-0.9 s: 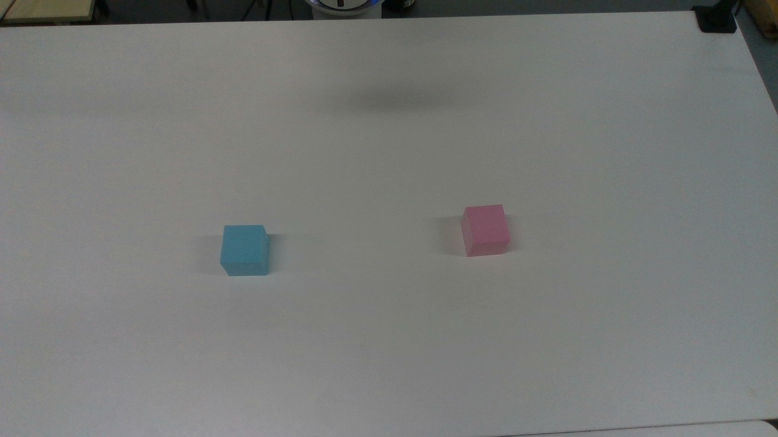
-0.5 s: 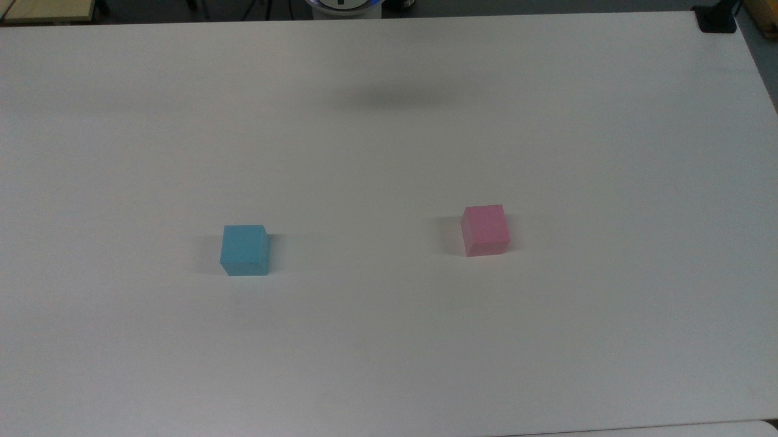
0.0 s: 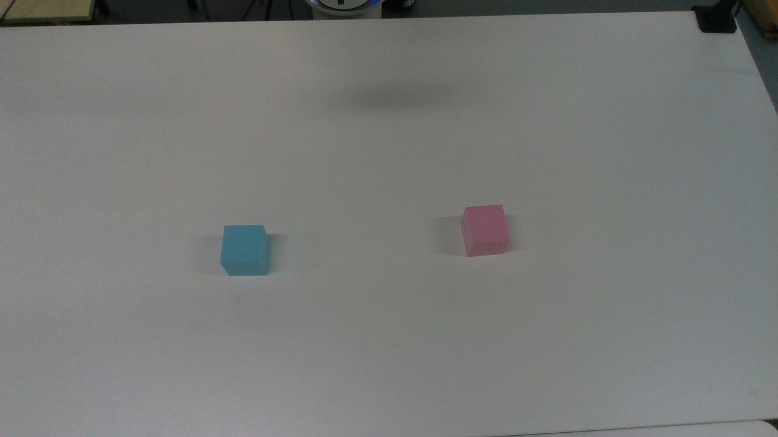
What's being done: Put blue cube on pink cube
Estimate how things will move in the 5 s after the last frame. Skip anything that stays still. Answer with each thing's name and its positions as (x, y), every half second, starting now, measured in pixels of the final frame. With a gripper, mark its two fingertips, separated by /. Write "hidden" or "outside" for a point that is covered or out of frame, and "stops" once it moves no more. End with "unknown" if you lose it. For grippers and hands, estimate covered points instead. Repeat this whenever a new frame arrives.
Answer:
blue cube: (244, 250) (244, 250) (244, 250) (244, 250) (244, 250) (244, 250) (244, 250) (244, 250) (241, 252) (223, 223) (237, 194)
gripper: outside outside (269, 17)/(339, 17) (262, 84)/(331, 85) (246, 155)/(309, 155) (206, 192)/(266, 195) (208, 226)/(265, 229) (210, 234)/(266, 236) (223, 247)/(259, 249) (205, 219)/(244, 223) (190, 169)/(233, 173)

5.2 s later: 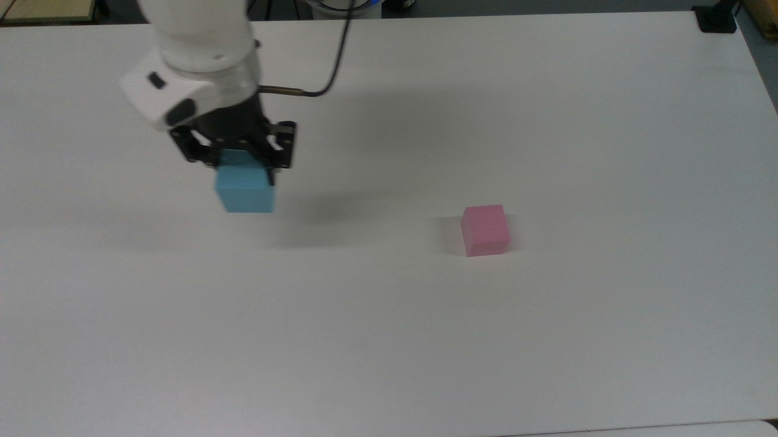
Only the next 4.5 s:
blue cube: (244, 181) (452, 167) (503, 163) (503, 182) (495, 205) (496, 210) stops
gripper: (225, 175)/(268, 179) (432, 167)/(473, 165) (486, 159)/(526, 156) (478, 185)/(514, 183) (475, 203)/(511, 202) (476, 209)/(511, 208) (466, 211)/(516, 210) (462, 193)/(520, 193) (377, 46)/(451, 47) (274, 5)/(345, 12)

